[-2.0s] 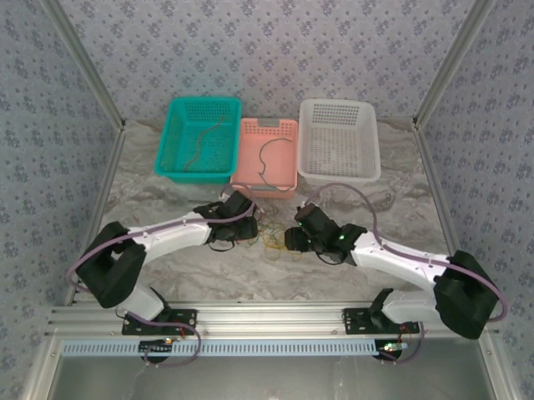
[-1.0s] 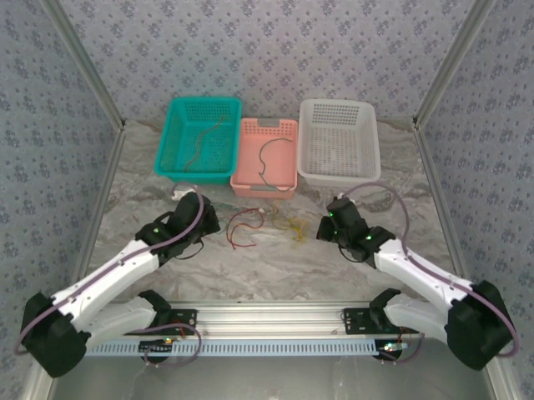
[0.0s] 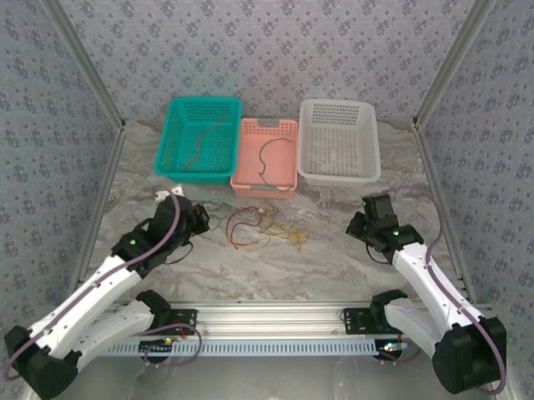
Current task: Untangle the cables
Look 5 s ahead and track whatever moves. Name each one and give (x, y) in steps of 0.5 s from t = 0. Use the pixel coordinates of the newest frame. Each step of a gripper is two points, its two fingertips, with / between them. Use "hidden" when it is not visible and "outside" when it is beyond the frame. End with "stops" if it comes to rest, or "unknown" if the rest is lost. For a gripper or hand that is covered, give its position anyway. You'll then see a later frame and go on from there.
red cable: (243, 226) (242, 226) (241, 228) (241, 228) (235, 223) (251, 187) (264, 183) (271, 189) (273, 197) (271, 206) (266, 213)
green cable: (216, 212) (220, 237) (214, 240) (214, 240) (214, 243) (218, 242) (221, 237) stops
yellow cable: (282, 232) (277, 243) stops
robot's left gripper: (204, 212)/(204, 212) (210, 238)/(210, 238) (203, 241)/(203, 241) (203, 241)/(203, 241) (204, 242)/(204, 242) (206, 241)/(206, 241) (209, 213)/(226, 204) (238, 202)/(251, 199) (253, 198)/(254, 198) (256, 190)/(256, 190) (249, 211)/(249, 211)
robot's right gripper: (357, 225)/(357, 225) (311, 216)/(321, 215) (241, 202)/(250, 198) (251, 209)/(262, 203) (255, 208)/(256, 208) (271, 171)/(271, 171) (295, 180)/(295, 180) (294, 183)/(295, 183) (291, 190)/(291, 190) (295, 200)/(295, 199) (303, 188)/(304, 187)

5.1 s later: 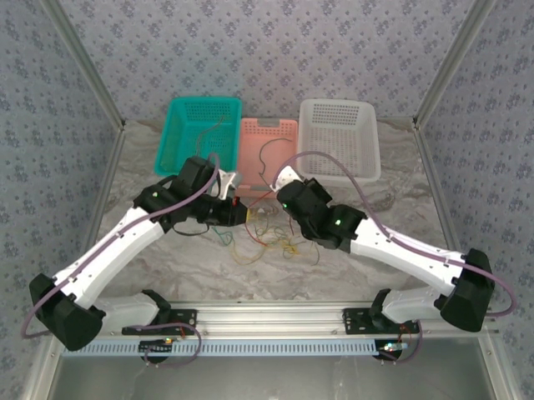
red cable: (265, 214) (260, 214) (262, 210) (264, 205) (253, 228) (244, 236) (231, 221) (203, 164) (202, 140) (203, 147) (203, 146)
robot's left gripper: (248, 217)/(248, 217) (244, 222)/(244, 222) (227, 198)/(241, 197) (236, 225)/(249, 216) (245, 211)/(254, 195) (235, 201)/(237, 197) (228, 187)/(228, 187) (209, 138)/(209, 138) (215, 114)/(215, 114) (200, 133)/(218, 129) (200, 184)/(219, 179)
robot's right gripper: (303, 184)/(303, 184) (295, 185)/(295, 184) (291, 182)/(291, 181) (281, 195)/(281, 195) (260, 211)/(260, 210) (251, 219)/(251, 218) (247, 219)/(255, 215) (266, 205)/(278, 199) (264, 204)/(278, 197) (268, 205)/(281, 199) (286, 228)/(298, 226)

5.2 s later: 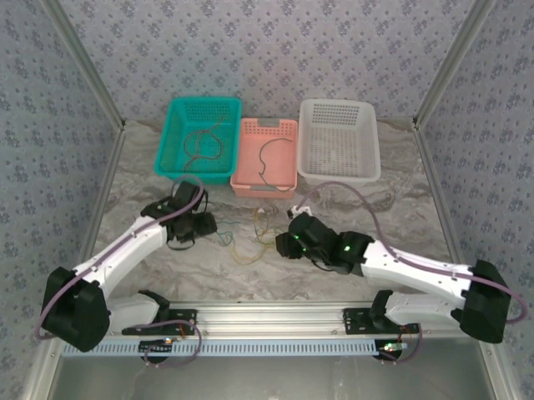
green cable: (223, 233) (223, 233) (224, 233) (226, 232) (218, 221) (205, 210) (192, 208) (162, 193) (167, 186) (191, 184) (210, 185)
yellow cable: (275, 243) (275, 243) (275, 243) (272, 242) (264, 235) (261, 227) (265, 223) (266, 215) (263, 215) (267, 218) (274, 220)
robot's left gripper: (194, 231)/(210, 226) (205, 235)/(215, 225) (217, 238)/(220, 234) (218, 232)/(218, 232) (217, 226)/(217, 226) (184, 206)/(184, 206) (177, 207)/(177, 207) (129, 179)/(129, 179) (129, 167)/(129, 167) (176, 166)/(176, 166) (202, 169)/(202, 169)
robot's right gripper: (280, 240)/(291, 237) (261, 248)/(271, 245) (262, 245)/(271, 243) (259, 242)/(270, 240) (258, 249)/(265, 248) (276, 239)/(277, 239) (297, 233)/(297, 233) (317, 226)/(317, 226) (315, 229)/(315, 229) (304, 220)/(313, 219) (226, 212)/(241, 202)

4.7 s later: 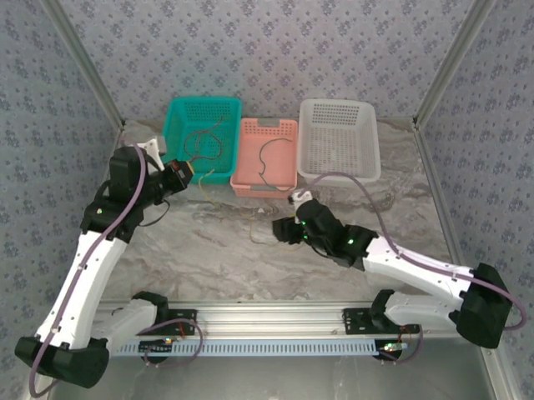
green cable: (199, 183) (212, 183) (207, 175) (216, 174) (235, 178) (254, 182) (270, 186) (276, 188) (281, 191) (286, 194) (288, 194)
yellow cable: (269, 218) (278, 221) (289, 225) (295, 227) (297, 228) (299, 229) (302, 230) stops
robot's left gripper: (189, 167)/(189, 167) (204, 169)/(204, 169) (186, 143)/(186, 143) (210, 163)/(210, 163) (238, 183)/(238, 183) (253, 186)/(253, 186) (265, 192)/(265, 192) (247, 197)/(265, 192) (263, 202)/(269, 199) (273, 203)/(277, 202) (276, 199)/(280, 197)
robot's right gripper: (276, 222)/(291, 218) (214, 209)/(226, 200) (238, 224)/(239, 224) (257, 208)/(272, 205) (266, 175)/(275, 189) (269, 169)/(272, 182) (282, 164)/(282, 165) (290, 163)/(291, 164) (288, 163)/(288, 164) (292, 168)/(292, 169) (289, 167)/(290, 168)

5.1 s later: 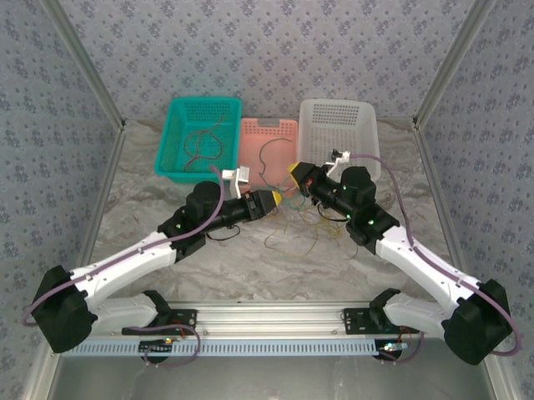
green cable: (289, 194) (290, 193) (290, 192) (289, 191) (287, 193) (282, 196) (269, 201) (271, 201) (290, 197) (292, 199) (287, 210)
robot's left gripper: (276, 199)/(280, 197) (282, 195)/(282, 195) (271, 195)/(271, 195) (269, 190)/(277, 180) (277, 190)/(281, 183) (272, 191)/(272, 191) (230, 209)/(230, 209) (199, 217)/(199, 217) (200, 206)/(204, 199) (275, 187)/(295, 196) (285, 193)/(303, 203)
robot's right gripper: (289, 167)/(289, 168) (290, 166)/(290, 166) (298, 162)/(298, 163) (289, 165)/(289, 166) (283, 169)/(284, 169) (287, 165)/(287, 166) (315, 155)/(315, 156) (334, 168)/(334, 169) (326, 140)/(326, 141) (308, 141)/(309, 142) (303, 145)/(304, 146)

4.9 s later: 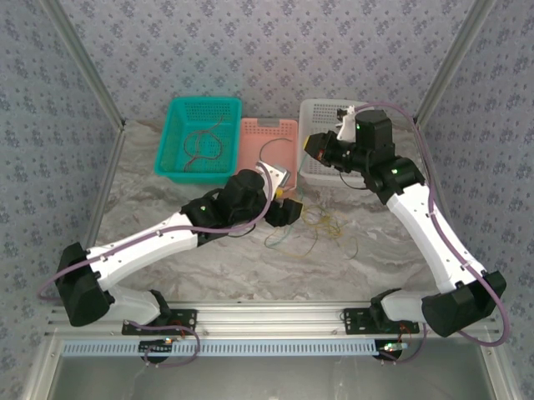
green cable: (288, 211) (284, 208) (282, 217) (261, 146) (259, 157) (259, 162) (262, 160) stops
robot's left gripper: (282, 194)/(300, 204) (294, 197)/(299, 200) (296, 197)/(296, 197) (266, 144)/(266, 144) (267, 153)/(267, 153) (255, 160)/(264, 163) (252, 137)/(269, 141) (239, 224)/(254, 225) (277, 211)/(291, 224) (271, 215)/(281, 229) (275, 223)/(275, 223)
robot's right gripper: (304, 144)/(305, 145) (302, 147)/(303, 148) (305, 147)/(307, 149) (338, 152)/(350, 156) (311, 158)/(326, 160) (300, 162)/(315, 163) (314, 180)/(328, 181) (315, 235)/(328, 235) (325, 234)/(339, 236) (329, 235)/(343, 237) (329, 235)/(343, 237)

